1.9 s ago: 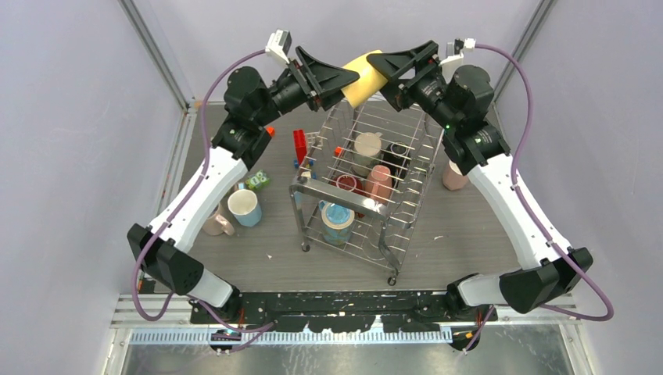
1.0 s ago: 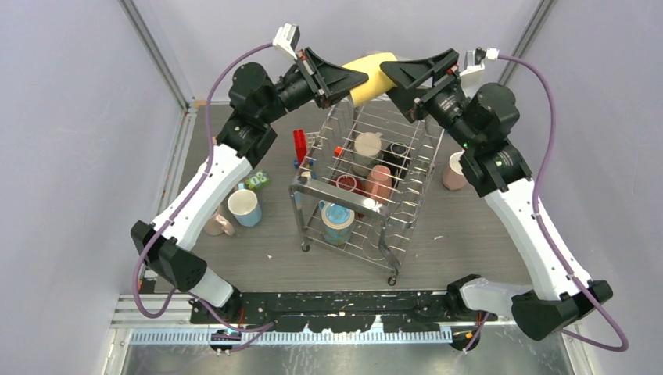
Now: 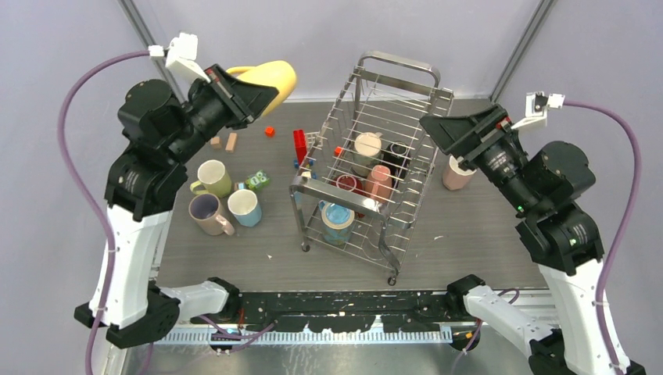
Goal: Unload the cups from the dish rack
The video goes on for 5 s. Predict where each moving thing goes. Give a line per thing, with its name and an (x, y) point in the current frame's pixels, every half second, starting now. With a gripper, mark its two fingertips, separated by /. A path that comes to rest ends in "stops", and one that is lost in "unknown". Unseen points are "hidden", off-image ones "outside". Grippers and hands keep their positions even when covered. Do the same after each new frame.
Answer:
yellow mug: (265, 84) (260, 112) (255, 140) (264, 158) (270, 177) (270, 185) stops
robot's left gripper: (273, 88)/(275, 87) (259, 118)/(261, 118) (267, 138)/(269, 137) (277, 160)/(279, 160) (282, 177)/(284, 177) (282, 184)/(284, 184) (279, 188)/(285, 188) (272, 183)/(292, 184) (264, 161)/(295, 158) (253, 144)/(286, 140) (257, 164)/(287, 162)
robot's right gripper: (422, 117)/(437, 130) (439, 147)/(458, 157) (441, 160)/(462, 170) (444, 174)/(466, 188) (446, 185)/(470, 201) (438, 191)/(463, 208) (432, 193)/(458, 210) (433, 191)/(457, 209) (430, 189)/(454, 208) (411, 182)/(436, 200) (403, 164)/(424, 182)

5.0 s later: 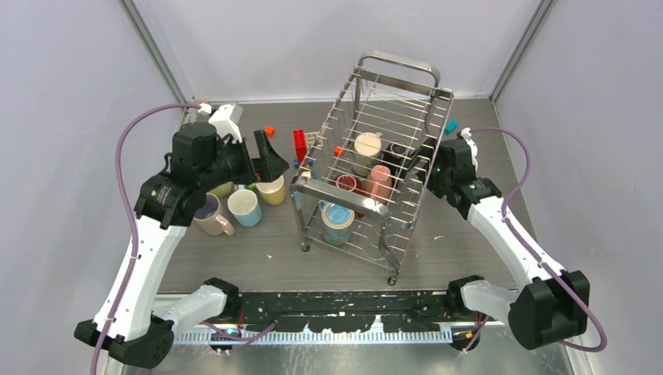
robot's left gripper: (257, 165)/(288, 163) (262, 169)/(291, 169) (264, 170)/(292, 170) (264, 171)/(293, 171) (266, 171)/(294, 171) (267, 173)/(295, 172) stops
robot's right gripper: (403, 164)/(424, 182) (398, 144)/(416, 161) (392, 166)/(408, 179) (394, 169)/(406, 180) (393, 169)/(405, 178) (401, 174)/(411, 181) (403, 172)/(414, 178) (402, 174)/(410, 177) (408, 176)/(416, 179) (404, 183)/(414, 187) (403, 184)/(411, 186)

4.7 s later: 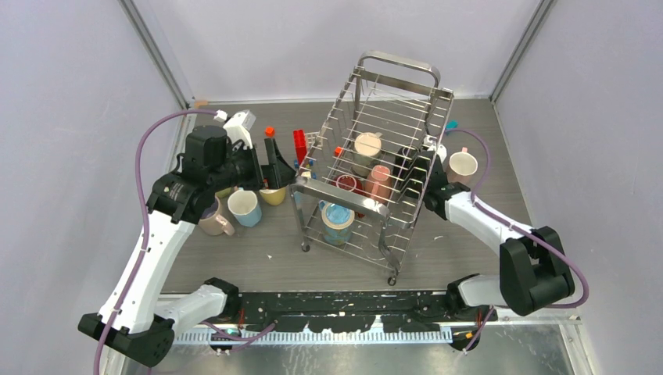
black mug with white inside: (406, 164) (408, 167) (410, 170) (412, 173) (414, 179) (417, 185) stops
metal wire dish rack: (371, 169) (371, 169) (371, 169) (371, 169) (372, 170) (375, 172) (376, 173) (379, 175) (383, 176) (386, 177) (388, 178)
salmon pink mug: (379, 183) (379, 183) (379, 183) (379, 183) (381, 185) (383, 187) (384, 188) (387, 192) stops
grey mug with cream base: (367, 151) (367, 151) (367, 151) (367, 151) (369, 152) (371, 154) (373, 155) (376, 158) (379, 161) (383, 163) (384, 164)
dark red mug: (348, 190) (348, 190) (348, 190) (348, 190) (349, 190) (351, 191) (352, 192) (355, 195) (356, 198) stops
teal blue patterned mug: (337, 223) (337, 223) (337, 223) (337, 223) (337, 224) (338, 225) (340, 226) (341, 228) (344, 231) (346, 233) (348, 235)
robot's left gripper: (270, 175)/(298, 174) (270, 175)/(298, 174) (270, 177)/(298, 176) (267, 176)/(295, 174) (267, 175)/(294, 172) (264, 173)/(290, 169) (265, 168)/(290, 164) (265, 163)/(289, 159) (270, 156)/(293, 151) (280, 156)/(302, 152) (283, 158)/(305, 154)
robot's right gripper: (403, 185)/(412, 187) (405, 183)/(411, 185) (411, 187)/(416, 188) (410, 188)/(414, 190) (410, 192)/(414, 195) (414, 197)/(418, 200) (415, 198)/(419, 202) (413, 196)/(416, 201) (416, 199)/(419, 203) (411, 192)/(414, 196) (412, 188)/(414, 192)

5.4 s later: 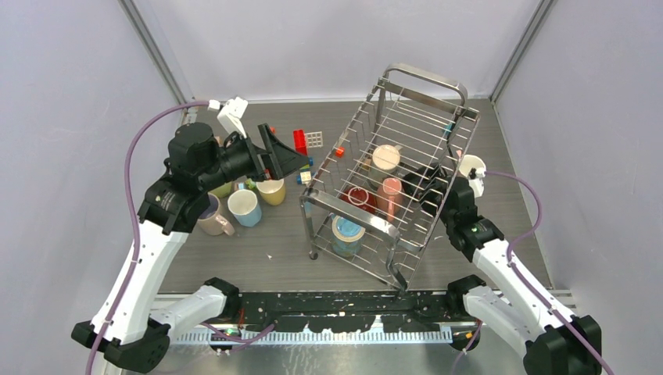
black mug with white inside: (416, 185) (426, 195) (449, 196) (474, 195) (500, 194) (526, 154) (502, 105) (451, 87) (436, 89) (433, 85) (422, 82)
robot's left gripper: (287, 159)/(308, 158) (286, 159)/(309, 158) (287, 159)/(309, 158) (287, 158)/(309, 156) (291, 146)/(313, 142) (297, 122)/(318, 121) (344, 108)/(367, 130) (378, 111)/(406, 142) (387, 88)/(417, 114) (391, 78)/(419, 100) (393, 76)/(415, 93)
robot's right gripper: (413, 186)/(415, 190) (418, 187)/(420, 191) (425, 190)/(427, 194) (445, 191)/(446, 196) (485, 185)/(487, 190) (525, 145)/(526, 150) (484, 89)/(485, 95) (447, 65)/(445, 71) (435, 66)/(433, 72) (434, 59)/(431, 65) (417, 58)/(414, 64)

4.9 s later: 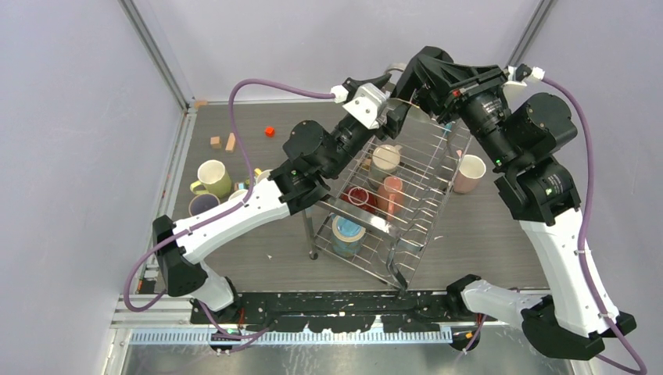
black mug with white inside: (423, 82) (413, 87) (401, 90) (372, 77) (292, 90) (242, 133) (254, 164) (271, 181) (279, 193) (288, 205) (290, 209)
robot's left gripper: (393, 76)/(416, 94) (394, 78)/(398, 81) (380, 79)/(385, 82) (349, 64)/(354, 66) (270, 76)/(276, 77) (208, 135)/(213, 134) (232, 165)/(236, 165) (260, 188)/(264, 188) (272, 202)/(276, 202) (277, 208)/(280, 208) (276, 211)/(280, 211)
robot's right gripper: (420, 58)/(417, 64) (411, 57)/(408, 63) (420, 42)/(402, 72) (421, 53)/(405, 85) (420, 91)/(422, 114) (440, 129)/(455, 144) (445, 153)/(466, 166) (463, 176)/(488, 189) (453, 198)/(480, 213) (432, 214)/(455, 231) (417, 213)/(439, 229)

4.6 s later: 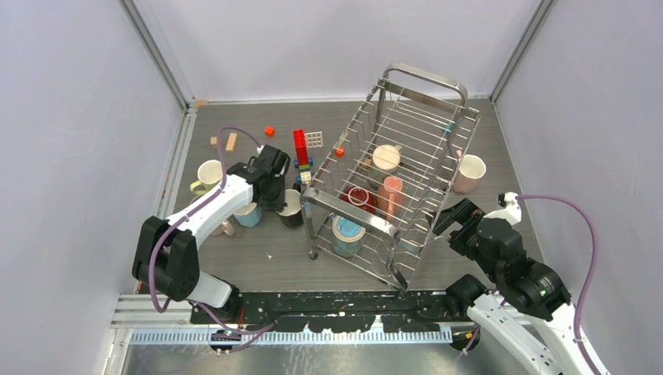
robot's left gripper: (277, 209)/(280, 209) (276, 211)/(280, 211) (275, 210)/(284, 209) (271, 200)/(292, 200) (276, 188)/(301, 187) (279, 189)/(304, 188) stops
robot's right gripper: (428, 215)/(451, 231) (415, 212)/(436, 228) (412, 210)/(434, 226) (413, 212)/(435, 228) (411, 208)/(433, 224) (399, 206)/(416, 216) (390, 203)/(405, 211) (390, 201)/(405, 209) (399, 208)/(414, 215) (393, 205)/(408, 212) (388, 205)/(404, 211)

